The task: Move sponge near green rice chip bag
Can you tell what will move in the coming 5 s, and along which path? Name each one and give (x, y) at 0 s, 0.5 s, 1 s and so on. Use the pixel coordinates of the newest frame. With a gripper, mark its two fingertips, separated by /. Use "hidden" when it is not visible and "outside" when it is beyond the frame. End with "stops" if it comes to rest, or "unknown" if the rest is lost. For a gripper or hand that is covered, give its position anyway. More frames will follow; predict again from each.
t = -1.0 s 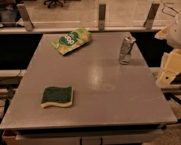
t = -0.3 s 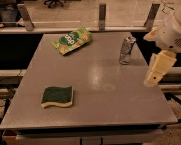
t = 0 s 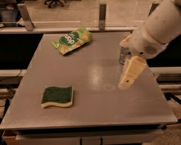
green and yellow sponge: (57, 97) (57, 97) (57, 97) (57, 96) (57, 95) (60, 91) (69, 79) (78, 68) (84, 62) (89, 57) (92, 52)
robot gripper with yellow fingers: (121, 87)/(120, 44) (94, 96)/(95, 54) (75, 106)/(79, 63) (71, 105)/(74, 72) (66, 105)/(69, 80) (66, 100)/(69, 81) (76, 89)/(78, 71) (85, 77)/(88, 60) (90, 71)/(93, 55) (95, 66)/(98, 51) (97, 60)/(100, 46)

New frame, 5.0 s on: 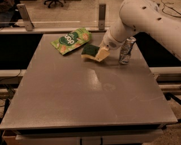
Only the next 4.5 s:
green and yellow sponge: (92, 52) (92, 49) (92, 47) (92, 45) (92, 47) (92, 48) stops
robot gripper with yellow fingers: (97, 60)/(100, 46) (97, 57)/(99, 44) (96, 54)/(99, 41) (96, 52)/(98, 40) (94, 54)/(99, 36) (94, 57)/(101, 33) (96, 56)/(104, 32) (104, 51)/(115, 23) (117, 42)/(131, 6) (129, 39)/(149, 1)

